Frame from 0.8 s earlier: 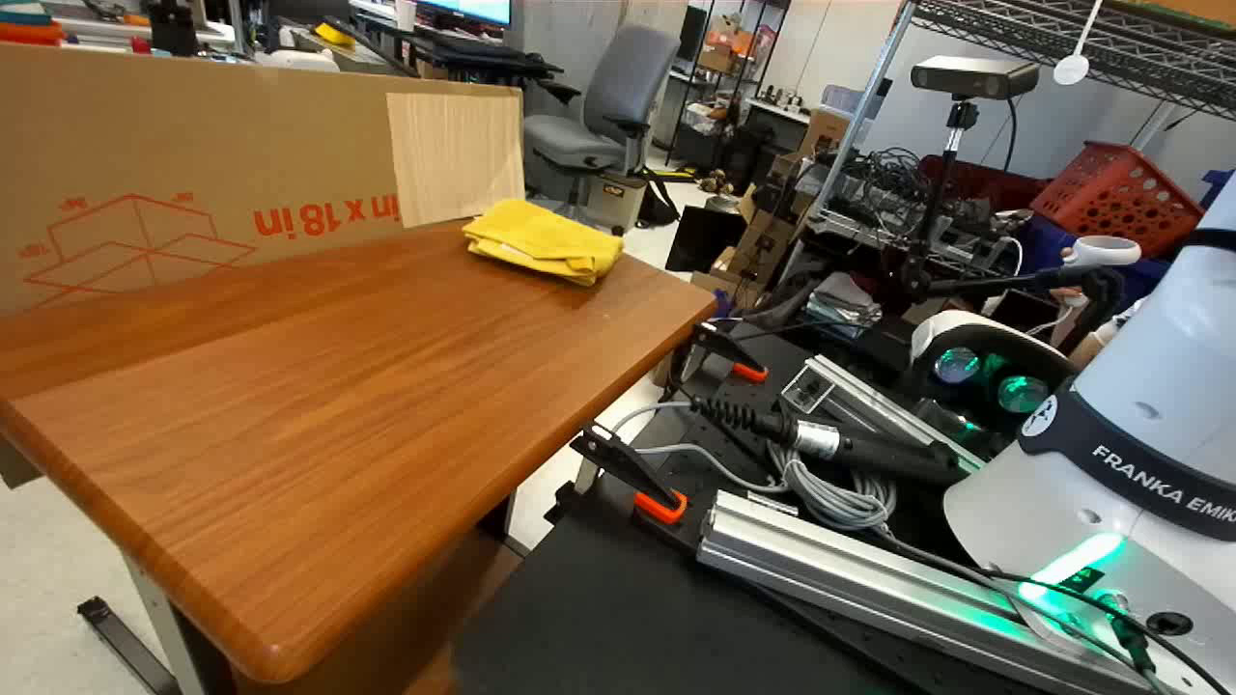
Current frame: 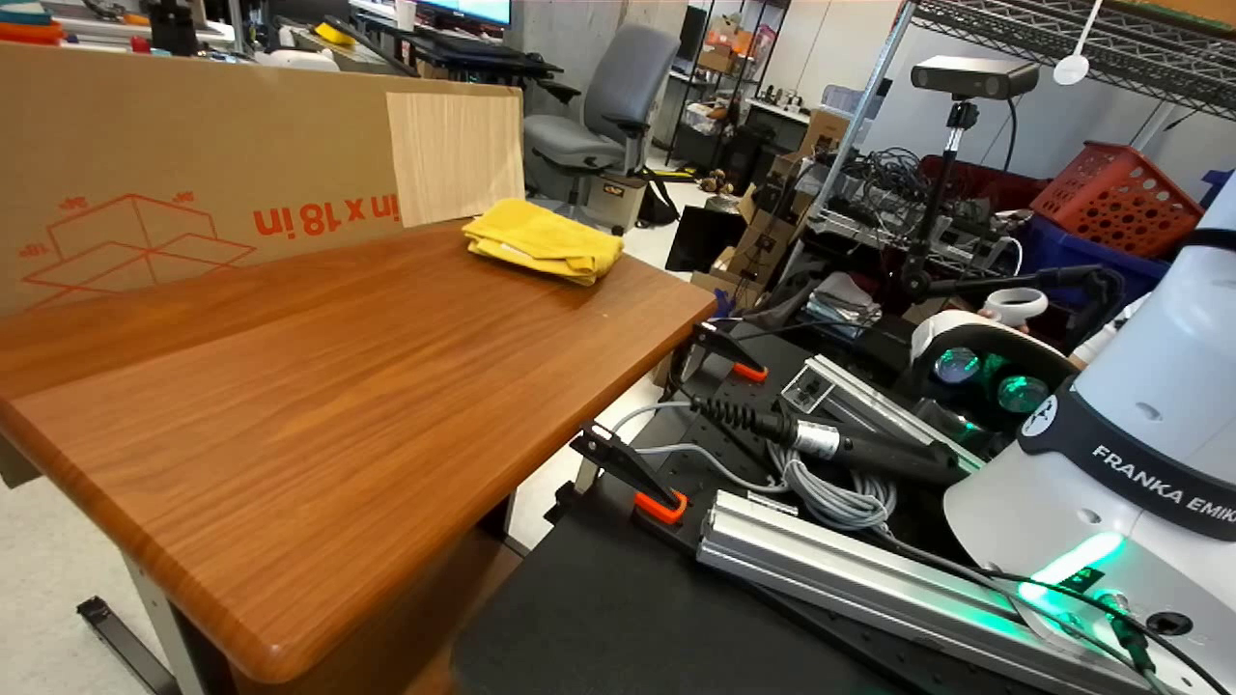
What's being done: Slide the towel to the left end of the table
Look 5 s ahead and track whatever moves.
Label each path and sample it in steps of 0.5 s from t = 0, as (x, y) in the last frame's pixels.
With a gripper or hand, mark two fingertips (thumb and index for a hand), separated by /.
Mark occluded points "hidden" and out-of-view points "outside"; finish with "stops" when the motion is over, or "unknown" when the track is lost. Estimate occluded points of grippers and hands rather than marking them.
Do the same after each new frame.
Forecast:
gripper: outside (666, 54)/(618, 34) (612, 132)/(554, 117) (616, 176)/(558, 170) (624, 190)/(568, 194) (619, 213)/(563, 223) (592, 218)/(533, 223) (579, 227)/(517, 227) (598, 228)/(537, 227) (596, 233)/(535, 232) (593, 264)/(532, 265)

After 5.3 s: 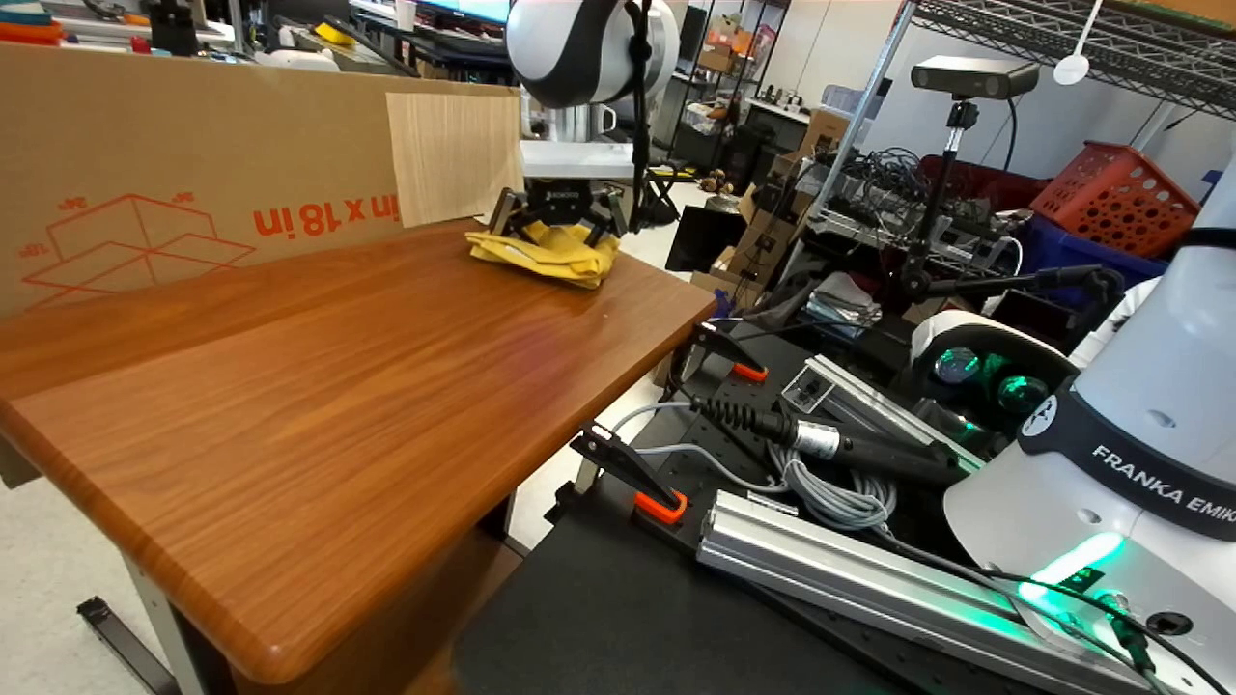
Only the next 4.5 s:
yellow folded towel: (545, 251) (549, 272) (554, 293) (558, 314) (555, 337) (556, 351) (495, 396) (412, 415) (328, 422) (245, 429)
human hand: outside outside outside outside (1066, 303)/(1045, 297) (1061, 310)/(1036, 297) outside outside outside (1020, 226)/(991, 205)
gripper: (590, 263)/(529, 267) (580, 263)/(523, 280) (582, 267)/(535, 302) (573, 287)/(534, 338) (569, 310)/(529, 370) (569, 326)/(532, 376) (543, 372)/(493, 415) (351, 370)/(214, 385) (281, 271)/(135, 244) (327, 248)/(199, 219)

